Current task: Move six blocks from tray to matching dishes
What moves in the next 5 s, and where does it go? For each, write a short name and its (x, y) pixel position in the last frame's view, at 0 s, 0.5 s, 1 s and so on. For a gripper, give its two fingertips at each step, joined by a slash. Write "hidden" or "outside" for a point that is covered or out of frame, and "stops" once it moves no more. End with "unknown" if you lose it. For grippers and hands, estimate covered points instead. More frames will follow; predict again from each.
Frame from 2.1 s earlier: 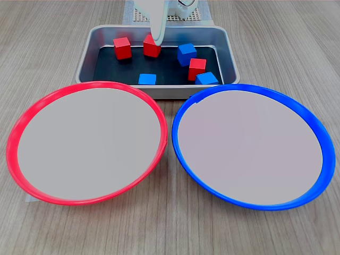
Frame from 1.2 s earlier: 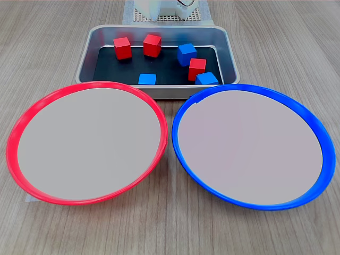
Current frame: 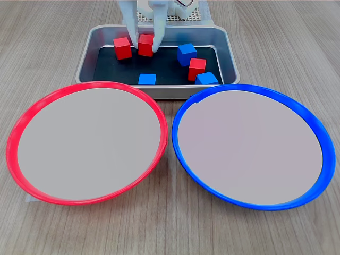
red cube: (146, 46) (114, 106) (99, 152) (102, 153) (102, 153) (102, 153) (97, 165) (96, 168) stops
red cube: (122, 48) (122, 48) (122, 48) (122, 48) (128, 47) (113, 108) (99, 140) (96, 145) stops
blue cube: (147, 83) (147, 83) (147, 83) (147, 83) (147, 83) (147, 83) (147, 83) (147, 83) (177, 75) (213, 64) (242, 86)
white robot gripper: (137, 48)/(155, 52) (102, 82)/(118, 93) (94, 87)/(109, 101) (108, 45)/(126, 59) (120, 40)/(133, 54) (96, 87)/(100, 99) (118, 45)/(123, 51) (137, 59)/(157, 72) (168, 61)/(189, 77) (203, 55)/(221, 74) (228, 61)/(249, 80)

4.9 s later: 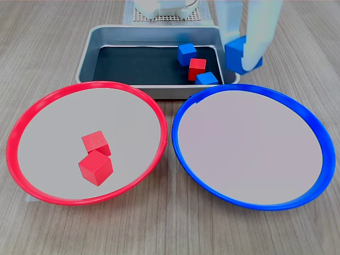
red cube: (197, 70) (197, 70) (197, 70) (197, 70) (197, 70) (197, 69) (197, 67) (199, 62) stops
blue cube: (243, 55) (240, 177) (239, 167) (239, 167) (239, 167) (239, 167) (239, 167) (239, 167) (241, 169) stops
blue cube: (206, 83) (206, 83) (206, 83) (206, 83) (206, 83) (203, 81) (204, 87) (233, 118) (253, 147) stops
white robot gripper: (232, 50)/(247, 71) (208, 83)/(239, 97) (173, 55)/(190, 60) (184, 70)/(213, 79) (188, 71)/(216, 81) (188, 76)/(213, 85) (195, 85)/(214, 93) (222, 106)/(245, 123) (200, 66)/(210, 69) (161, 47)/(190, 51) (188, 51)/(214, 47)

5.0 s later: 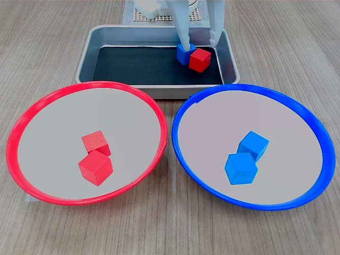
red cube: (200, 61) (199, 59) (176, 65) (98, 119) (117, 149) stops
blue cube: (241, 169) (241, 169) (241, 169) (241, 169) (241, 169) (241, 169) (241, 169) (241, 169) (240, 168) (234, 165) (234, 165)
blue cube: (186, 53) (186, 53) (186, 53) (186, 53) (186, 53) (186, 53) (186, 52) (186, 49) (243, 85) (261, 165) (261, 165)
white robot gripper: (188, 51)/(214, 47) (189, 59)/(209, 54) (166, 65)/(187, 68) (84, 96)/(102, 111) (118, 66)/(141, 73) (166, 42)/(186, 48) (174, 46)/(196, 55) (176, 53)/(192, 60) (222, 79)/(240, 76) (196, 63)/(210, 58) (156, 45)/(158, 47)

